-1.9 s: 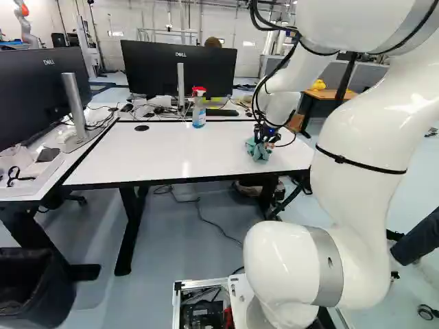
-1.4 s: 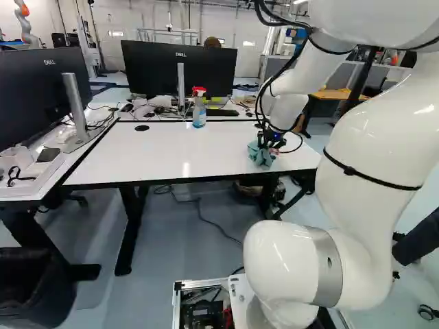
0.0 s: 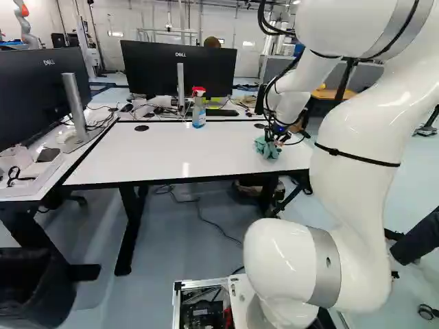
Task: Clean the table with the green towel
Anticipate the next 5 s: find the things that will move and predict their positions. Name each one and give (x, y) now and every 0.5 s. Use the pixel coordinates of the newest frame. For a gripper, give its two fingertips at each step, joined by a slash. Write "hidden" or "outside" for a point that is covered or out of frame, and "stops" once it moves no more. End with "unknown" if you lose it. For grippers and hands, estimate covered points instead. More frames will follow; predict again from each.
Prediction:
green towel: (267, 147) (259, 145) (252, 147) (251, 150) (248, 151) (243, 151) (237, 151) (236, 151) (236, 147) (236, 137) (235, 132)
robot's right gripper: (267, 149)/(270, 150) (258, 146)/(261, 147) (252, 149)/(254, 150) (250, 153)/(252, 154) (250, 149)/(253, 150) (243, 145)/(246, 145) (235, 147)/(238, 147) (234, 147)/(237, 148) (234, 142)/(237, 143) (234, 132)/(237, 132) (234, 128)/(236, 128)

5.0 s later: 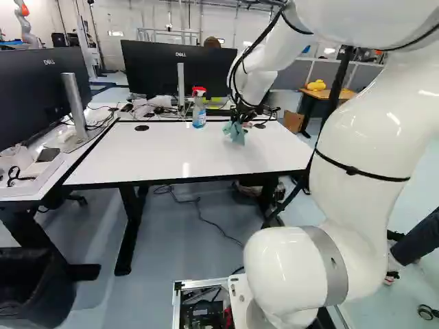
robot's right gripper: (234, 128)/(236, 128) (233, 124)/(235, 124) (231, 120)/(234, 121) (229, 118)/(233, 119) (222, 114)/(242, 119) (221, 114)/(243, 120) (218, 117)/(242, 123) (217, 121)/(241, 126) (216, 125)/(241, 130) (214, 130)/(241, 135) (213, 134)/(241, 139)

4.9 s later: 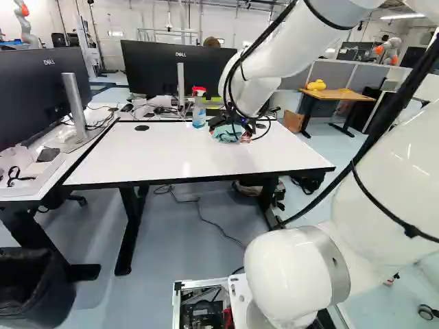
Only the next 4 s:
robot's right gripper: (213, 133)/(241, 139) (213, 134)/(241, 139) (214, 135)/(242, 140) (216, 137)/(244, 141) (219, 140)/(247, 143) (222, 144)/(250, 146) (224, 147)/(253, 148) (225, 149)/(254, 149) (225, 150)/(255, 150)

